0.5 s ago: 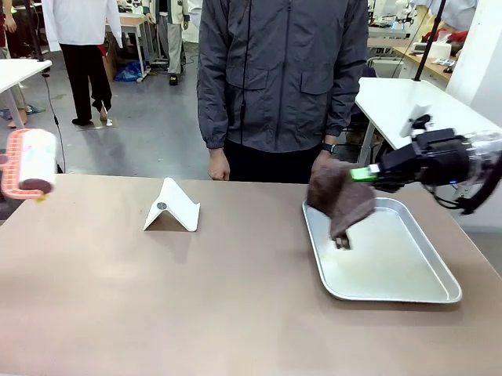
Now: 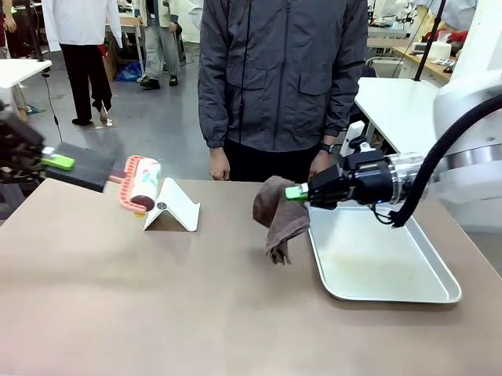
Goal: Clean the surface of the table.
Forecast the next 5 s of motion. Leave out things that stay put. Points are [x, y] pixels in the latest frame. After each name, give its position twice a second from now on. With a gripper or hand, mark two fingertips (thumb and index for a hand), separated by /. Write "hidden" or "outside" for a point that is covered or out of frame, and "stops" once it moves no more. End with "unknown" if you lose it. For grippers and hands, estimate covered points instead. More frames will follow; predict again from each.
pink lint roller with black handle: [110, 177] [138, 177] [167, 178] [167, 178] [169, 181] [175, 186] [177, 189] [179, 192] [179, 195] stops
brown cloth: [280, 215] [277, 220] [274, 224] [274, 225] [270, 230] [264, 238] [262, 241] stops
hand on the left: [227, 180]/[221, 184] [226, 180]/[221, 184] [225, 179]/[220, 184] [224, 179]/[219, 184] [222, 179]/[216, 184] [220, 180]/[215, 184] [220, 180]/[214, 185] [220, 181]/[214, 186] [220, 183]/[214, 188] [219, 184]/[213, 190] [214, 184]/[209, 190]
hand on the right: [310, 178]/[315, 183] [309, 179]/[314, 184] [308, 180]/[314, 185] [307, 180]/[312, 185] [306, 181]/[311, 186] [306, 182]/[311, 187] [306, 182]/[311, 187] [306, 183]/[311, 188] [306, 183]/[311, 189] stops
robot's left gripper: [73, 166]/[72, 174] [124, 150]/[119, 156] [148, 161]/[142, 166] [148, 161]/[143, 166] [148, 166]/[141, 170] [163, 160]/[157, 164] [165, 163]/[158, 167] [168, 171]/[161, 174] [169, 177]/[162, 180] [170, 178]/[161, 182] [173, 174]/[153, 183]
robot's right gripper: [286, 198]/[286, 196] [275, 217]/[275, 216] [276, 206]/[276, 205] [275, 207]/[275, 205] [272, 212]/[272, 210] [264, 220]/[264, 219] [263, 221]/[263, 220] [262, 225]/[261, 224] [261, 226]/[260, 225] [261, 227]/[260, 226] [263, 231]/[258, 225]

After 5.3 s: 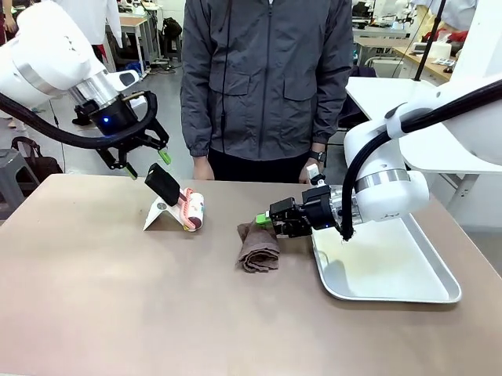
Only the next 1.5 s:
robot's left gripper: [170, 166]/[141, 179] [151, 157]/[118, 173] [105, 142]/[82, 168] [77, 153]/[78, 185]
robot's right gripper: [272, 234]/[258, 217] [275, 227]/[261, 210] [300, 211]/[289, 190] [345, 215]/[352, 183]

